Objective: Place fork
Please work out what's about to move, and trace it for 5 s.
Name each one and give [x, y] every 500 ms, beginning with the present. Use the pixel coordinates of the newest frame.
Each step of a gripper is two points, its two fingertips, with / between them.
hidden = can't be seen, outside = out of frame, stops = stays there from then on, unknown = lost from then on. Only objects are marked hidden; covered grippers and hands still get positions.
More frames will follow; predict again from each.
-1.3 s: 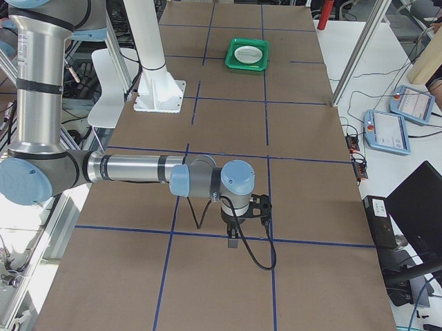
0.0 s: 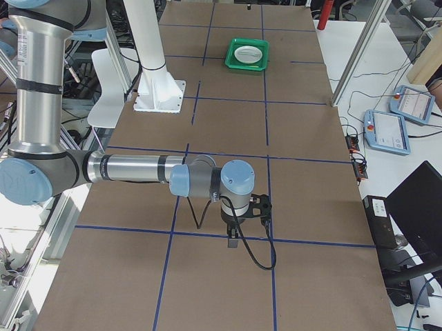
pale plastic fork: [249, 54] [249, 54] [249, 54] [249, 54] [249, 54] [249, 54] [250, 52] [251, 48] stops
robot's left gripper: [249, 8]/[248, 13] [251, 28]/[251, 34] [249, 45]/[249, 51] [249, 52]/[248, 59] [249, 54]/[248, 60] [248, 56]/[248, 59] [248, 57]/[248, 58] [249, 52]/[249, 53] [253, 45]/[252, 46] [251, 44]/[251, 45] [250, 42]/[250, 46]

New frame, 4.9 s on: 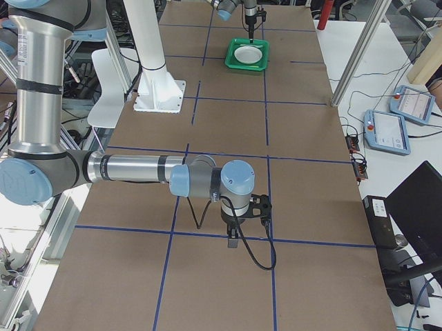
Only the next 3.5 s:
robot's left gripper: [251, 43]/[250, 46] [250, 32]/[249, 38] [254, 11]/[251, 17] outside outside stops

